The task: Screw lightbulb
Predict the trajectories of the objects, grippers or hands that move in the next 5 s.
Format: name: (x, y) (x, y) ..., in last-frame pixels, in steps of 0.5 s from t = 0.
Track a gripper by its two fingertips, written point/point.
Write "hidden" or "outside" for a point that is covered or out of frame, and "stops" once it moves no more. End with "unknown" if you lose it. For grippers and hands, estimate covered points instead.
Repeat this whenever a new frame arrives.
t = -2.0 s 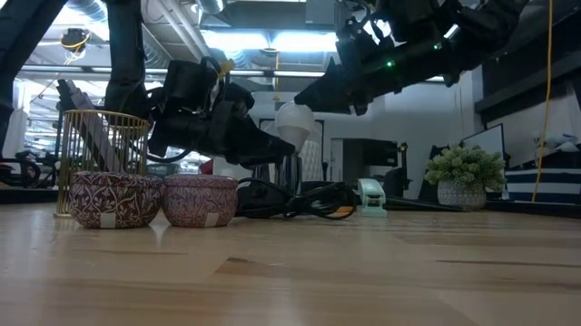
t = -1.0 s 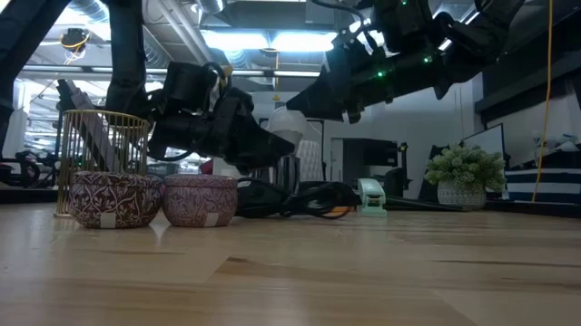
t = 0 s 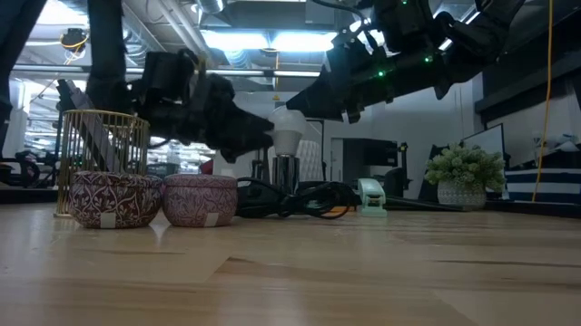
white light bulb: (286, 135) (286, 135) (286, 135) (285, 134) (285, 134) (285, 134) (273, 136) (221, 188) (211, 190) (218, 191) (220, 192)
robot's left gripper: (275, 139)/(272, 126) (266, 116)/(260, 96) (275, 100)/(270, 85) (274, 117)/(273, 110) (273, 119)/(273, 117) (272, 121)/(273, 121) (265, 132)/(265, 132) (266, 129)/(266, 129) (266, 124)/(266, 124) (262, 73)/(262, 73) (239, 93)/(239, 93)
robot's right gripper: (288, 112)/(295, 118) (288, 111)/(295, 118) (288, 111)/(294, 118) (287, 109)/(293, 117) (287, 110)/(292, 119) (288, 109)/(291, 120) (298, 128)/(297, 140) (298, 134)/(300, 144) (295, 128)/(298, 139) (284, 105)/(287, 119) (242, 122)/(253, 134)

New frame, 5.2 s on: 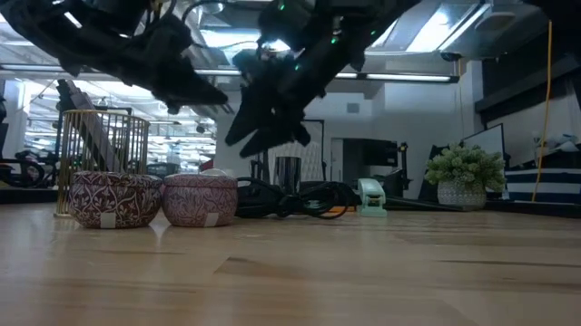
white light bulb: (221, 192) (221, 192) (223, 193) (224, 193) (224, 193) (222, 193) (214, 192) (205, 192) (197, 191) (193, 191) (190, 190)
chrome lamp socket with black cord: (289, 190) (289, 190) (307, 191) (323, 191) stops
robot's left gripper: (226, 101)/(226, 101) (212, 111)/(212, 111) (206, 120)/(206, 120) (206, 121)/(206, 121) (206, 121)/(206, 121) (203, 125)/(203, 125) (201, 128)/(201, 128) (195, 135)/(195, 135) stops
robot's right gripper: (229, 142)/(243, 154) (229, 162)/(245, 172) (252, 178)/(267, 184) (247, 150)/(261, 158) (229, 141)/(242, 153) (232, 176)/(246, 185) (227, 198)/(243, 204) (223, 195)/(233, 199) (221, 192)/(229, 196) (192, 158)/(209, 173) (197, 166)/(211, 175)

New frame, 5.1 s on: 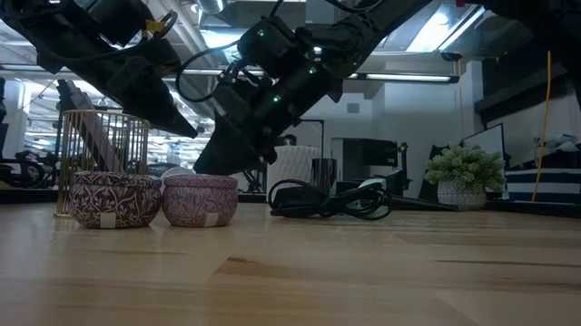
white light bulb: (189, 190) (193, 189) (197, 188) (221, 156) (268, 99) (322, 55) (357, 49) (346, 83) (322, 92) (337, 61) (341, 66)
robot's left gripper: (196, 135)/(195, 135) (196, 135)/(196, 135) (195, 135)/(195, 135) (201, 128)/(201, 128) (203, 125)/(203, 125) (205, 122)/(205, 122) (230, 65)/(230, 65) (285, 64)/(285, 64) (311, 87)/(311, 87) stops
robot's right gripper: (198, 168)/(212, 177) (204, 192)/(219, 195) (208, 197)/(217, 199) (231, 163)/(239, 166) (289, 108)/(294, 111) (340, 42)/(342, 49) (357, 60)/(357, 69) (340, 99)/(341, 107) (319, 111)/(322, 118) (326, 77)/(326, 85) (349, 85)/(347, 93)

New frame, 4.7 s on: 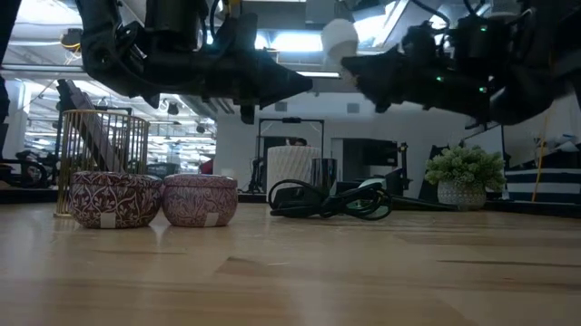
white light bulb: (342, 48) (340, 78) (330, 98) (332, 106) (334, 115) (333, 126) (331, 128) stops
robot's left gripper: (311, 84)/(311, 84) (309, 88)/(309, 87) (306, 93)/(306, 93) (316, 87)/(316, 87) (323, 89)/(323, 89) (321, 98)/(322, 98) (324, 76)/(324, 76) (324, 78)/(324, 78) (323, 84)/(324, 84) (328, 76)/(328, 75) (335, 82)/(335, 81)
robot's right gripper: (343, 64)/(340, 72) (342, 89)/(339, 96) (336, 112)/(333, 119) (335, 122)/(333, 129) (323, 131)/(322, 138) (324, 144)/(324, 149) (325, 147)/(324, 152) (324, 147)/(324, 152) (322, 150)/(324, 153) (323, 156)/(326, 159) (324, 157)/(326, 159)

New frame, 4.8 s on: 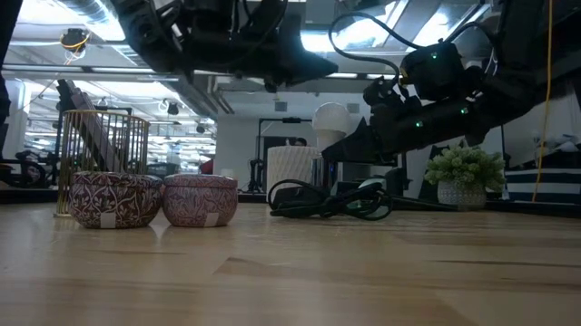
robot's left gripper: (336, 70)/(336, 70) (334, 84)/(334, 84) (337, 82)/(337, 82) (333, 100)/(333, 100) (336, 86)/(336, 85) (343, 96)/(343, 96) (341, 102)/(341, 102) (339, 107)/(339, 106) stops

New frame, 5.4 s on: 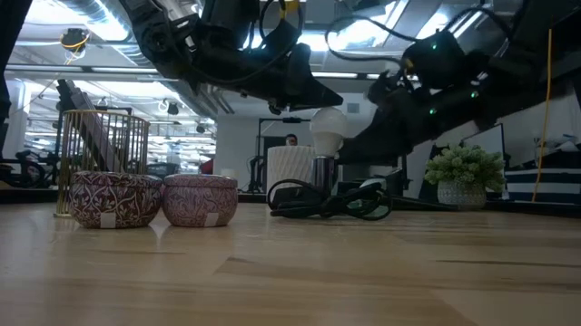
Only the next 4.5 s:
robot's right gripper: (339, 153)/(339, 161) (355, 121)/(353, 132) (356, 104)/(354, 114) (352, 108)/(352, 110) (352, 110)/(353, 111) (352, 110)/(352, 110) (346, 103)/(346, 103) (339, 112)/(339, 112) stops

